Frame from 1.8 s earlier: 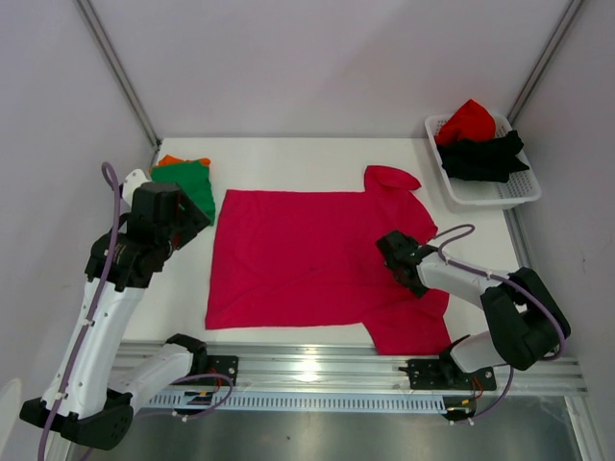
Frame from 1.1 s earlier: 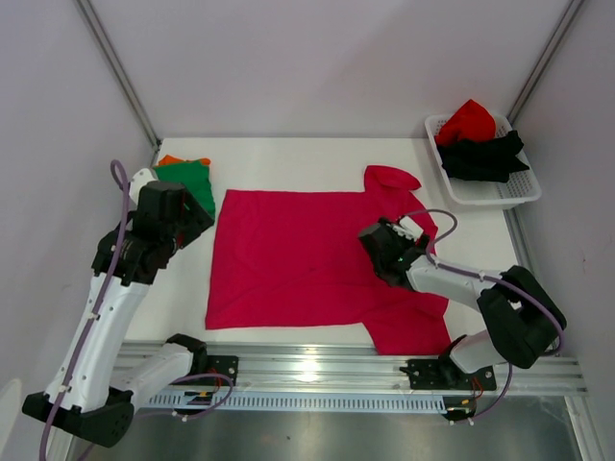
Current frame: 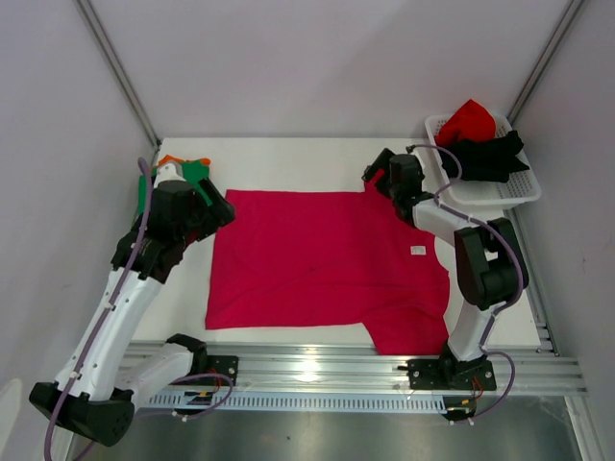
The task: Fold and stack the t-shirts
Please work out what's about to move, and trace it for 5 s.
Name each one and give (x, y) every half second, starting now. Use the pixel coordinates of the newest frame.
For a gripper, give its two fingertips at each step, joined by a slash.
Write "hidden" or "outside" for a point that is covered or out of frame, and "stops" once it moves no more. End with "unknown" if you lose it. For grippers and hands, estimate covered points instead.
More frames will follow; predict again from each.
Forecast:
robot's left gripper: (204, 223)/(231, 207) (209, 226)/(236, 211) (207, 227)/(235, 213) (174, 212)/(202, 192) (165, 216)/(194, 195) (159, 217)/(188, 196) (159, 217)/(188, 196) (160, 216)/(189, 196) (163, 217)/(193, 197) (171, 216)/(201, 198) (172, 216)/(202, 198)
robot's right gripper: (368, 171)/(391, 186) (351, 186)/(368, 203) (289, 215)/(307, 220) (249, 273)/(268, 271) (244, 267)/(263, 264) (241, 264)/(260, 260) (246, 273)/(265, 269) (252, 279)/(270, 275) (255, 275)/(274, 269) (251, 273)/(270, 266) (243, 311)/(262, 300)

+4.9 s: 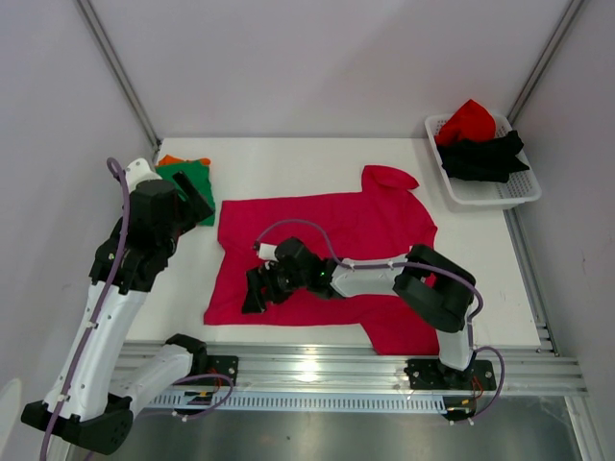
robot's left gripper: (172, 216)/(202, 198) (170, 216)/(200, 198) (167, 218)/(197, 199) (169, 217)/(199, 199) (169, 218)/(199, 199) (169, 218)/(199, 199) (177, 211)/(208, 195) (214, 155)/(243, 144) (225, 226)/(242, 209) (238, 211)/(247, 189) (227, 199)/(233, 176)
robot's right gripper: (243, 310)/(262, 299) (245, 312)/(264, 301) (245, 307)/(264, 297) (254, 311)/(273, 300) (252, 319)/(269, 308) (246, 325)/(261, 314) (256, 304)/(276, 289) (300, 228)/(328, 219) (324, 219)/(353, 214) (328, 224)/(356, 219) (336, 224)/(365, 220)

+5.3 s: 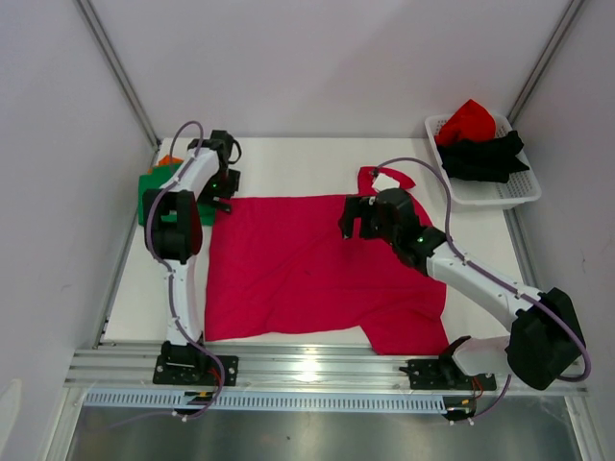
robot's left gripper: (229, 214)/(235, 193) (222, 221)/(226, 201) (221, 207)/(224, 189) (222, 209)/(225, 194) (227, 209)/(230, 194) (232, 211)/(235, 196) (234, 212)/(236, 197) (235, 213)/(237, 197) (237, 212)/(240, 196) (239, 209)/(242, 193) (241, 204)/(242, 199)
robot's right gripper: (340, 222)/(369, 219) (343, 224)/(372, 221) (344, 225)/(373, 222) (344, 224)/(373, 221) (349, 220)/(378, 218) (356, 217)/(385, 215) (361, 213)/(390, 212) stops

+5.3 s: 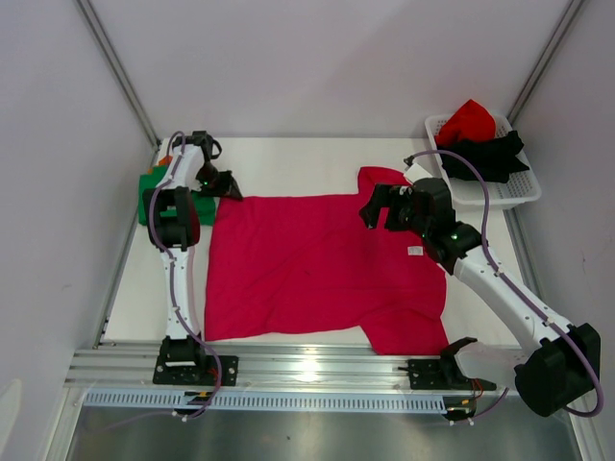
robot's left gripper: (241, 201)/(241, 201) (239, 201)/(244, 190) (221, 194)/(230, 186) (211, 200)/(223, 196) (222, 197)/(239, 196) (214, 207)/(234, 204) (215, 209)/(235, 207) (225, 208)/(225, 208) (216, 210)/(233, 208) (220, 211)/(232, 209) (230, 213)/(230, 213)
robot's right gripper: (361, 211)/(390, 211) (360, 211)/(388, 211) (353, 212)/(380, 212) (348, 212)/(374, 213) stops

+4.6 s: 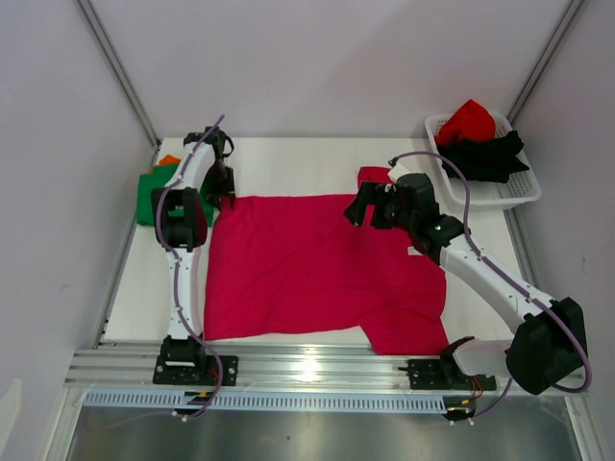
robot's left gripper: (222, 211)/(232, 209) (230, 213)/(230, 213) (226, 215)/(226, 215) (221, 203)/(221, 203) (227, 215)/(227, 215) (222, 231)/(229, 231) (222, 216)/(242, 215) (213, 204)/(233, 205) (209, 212)/(226, 214) (219, 214)/(224, 215) (223, 217)/(223, 217)

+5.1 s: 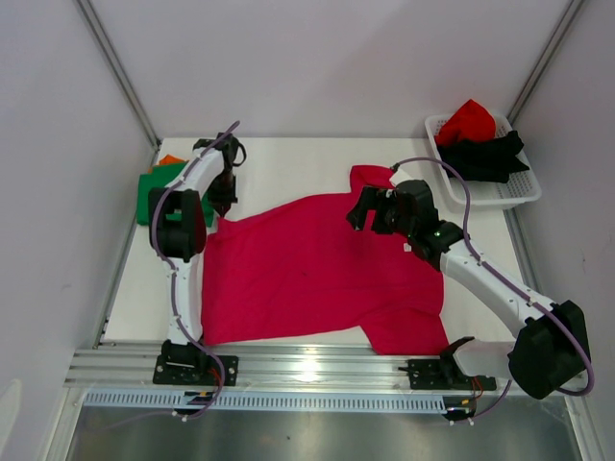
robot's left gripper: (222, 217)/(222, 217) (216, 218)/(225, 218) (210, 226)/(221, 227) (210, 225)/(222, 225) (212, 217)/(225, 216) (216, 224)/(227, 219) (212, 230)/(223, 226) (214, 234)/(225, 230) (216, 231)/(223, 229) (221, 230)/(221, 230) (220, 200)/(220, 200)

